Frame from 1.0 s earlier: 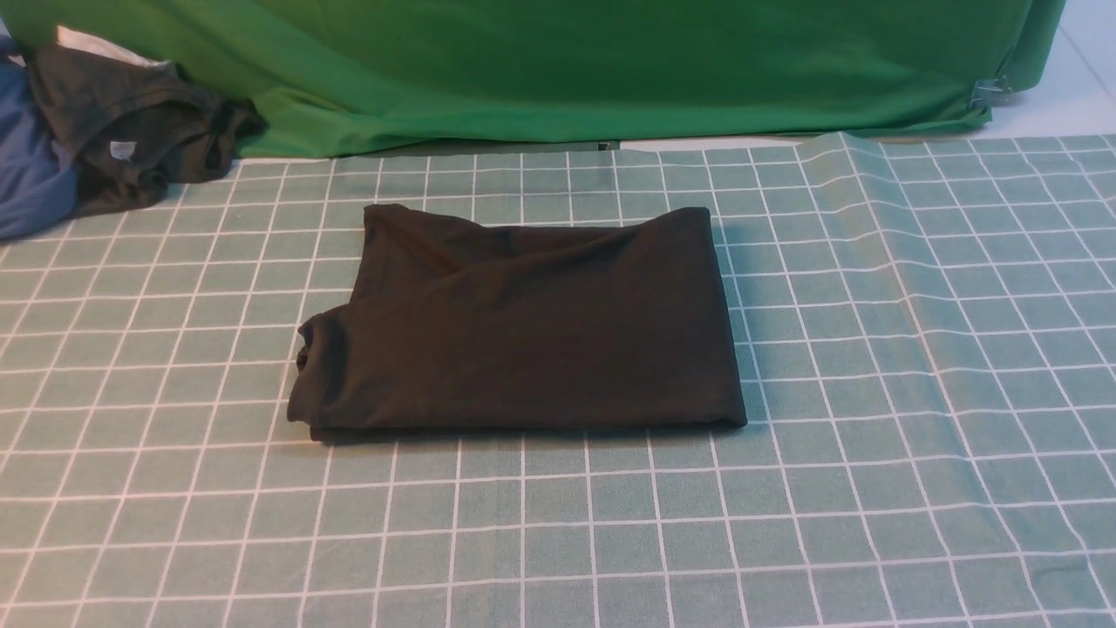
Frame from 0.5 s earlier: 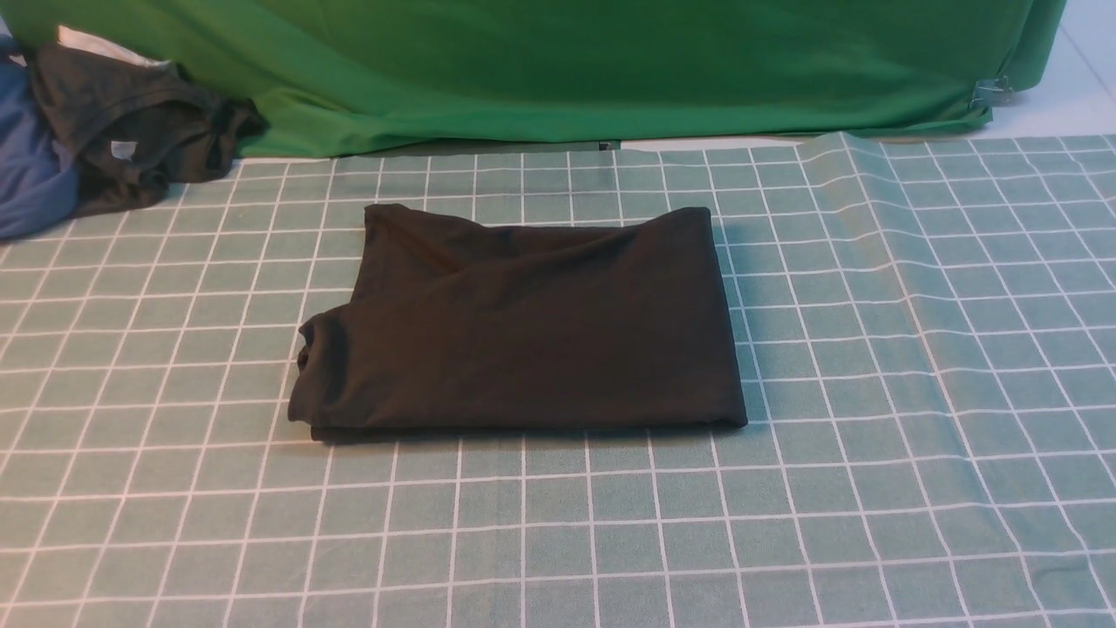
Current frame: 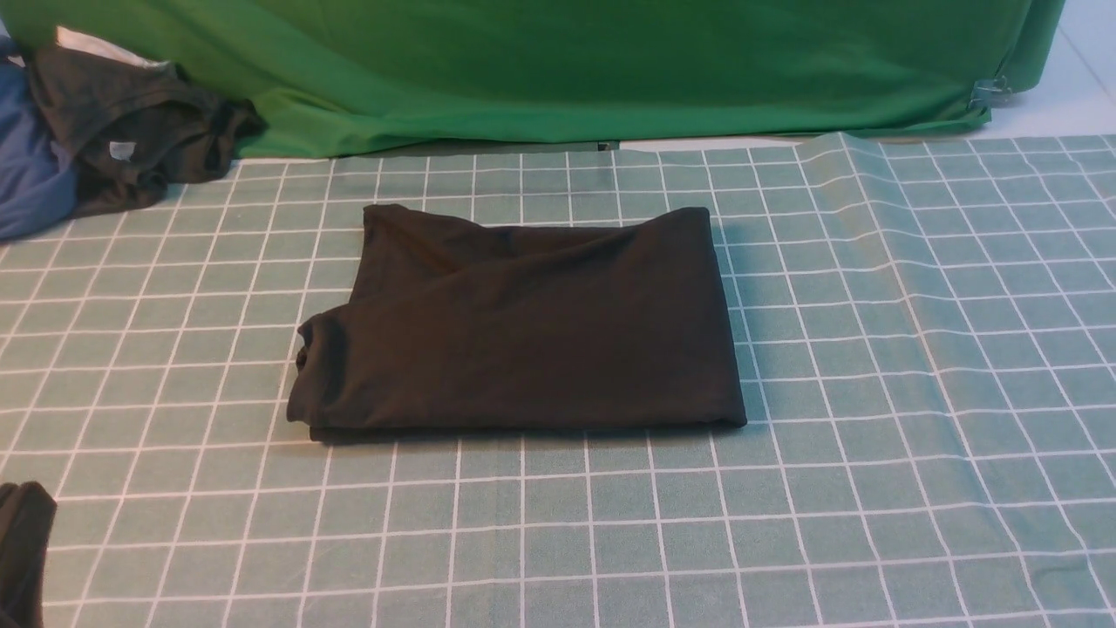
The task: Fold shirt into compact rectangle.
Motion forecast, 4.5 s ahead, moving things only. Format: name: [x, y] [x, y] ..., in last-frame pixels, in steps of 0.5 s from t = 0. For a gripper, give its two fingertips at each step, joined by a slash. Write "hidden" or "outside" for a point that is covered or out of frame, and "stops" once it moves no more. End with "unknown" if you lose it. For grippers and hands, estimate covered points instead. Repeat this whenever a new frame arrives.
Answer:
robot's left gripper: [17, 501]/[20, 501] [40, 530]/[43, 530] stops

